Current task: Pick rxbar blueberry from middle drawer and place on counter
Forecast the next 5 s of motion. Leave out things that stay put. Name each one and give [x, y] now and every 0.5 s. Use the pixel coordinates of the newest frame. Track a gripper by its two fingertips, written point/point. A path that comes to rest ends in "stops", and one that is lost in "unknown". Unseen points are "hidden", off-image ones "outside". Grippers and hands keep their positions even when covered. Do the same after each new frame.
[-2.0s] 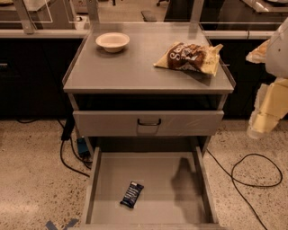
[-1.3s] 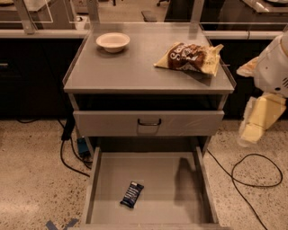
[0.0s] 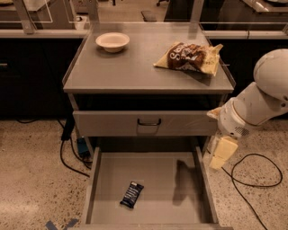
robot gripper with yellowish fingers: [207, 114]/[214, 168] [198, 113]/[218, 166] [192, 113]/[220, 165] [187, 117]/[218, 168] [181, 128]/[211, 177] [175, 133]/[198, 183] [169, 137]/[191, 187] [155, 145]/[178, 190] [147, 151]/[171, 192] [140, 160]/[165, 198] [136, 164]/[161, 201]

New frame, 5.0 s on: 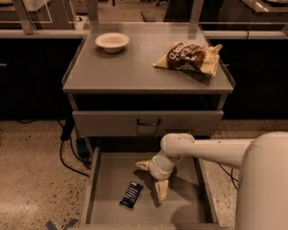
robot gripper with yellowish fingers: [136, 164]/[161, 201] [131, 170]/[156, 205] [130, 172]/[155, 207] [124, 176]/[151, 209] [116, 181]/[144, 212] [115, 183]/[144, 214] [115, 185]/[144, 216] [115, 186]/[142, 217] [114, 186]/[141, 217] [117, 191]/[136, 212] [119, 196]/[130, 207]

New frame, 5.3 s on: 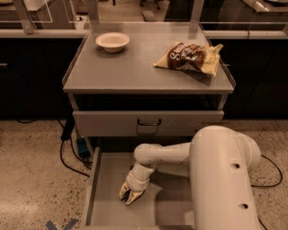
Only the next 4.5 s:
dark blue RXBAR snack bar: [130, 193] [130, 193] [131, 194] [131, 195] [132, 196] [133, 188] [131, 178] [129, 174] [134, 194] [140, 215]
robot gripper with yellowish fingers: [121, 199]/[126, 204] [122, 200]/[127, 204] [122, 200]/[126, 204] [122, 199]/[125, 202] [122, 199]/[125, 203] [124, 190]/[127, 193] [122, 178]/[126, 181] [122, 164]/[125, 166] [120, 154]/[124, 156] [119, 149]/[122, 150]

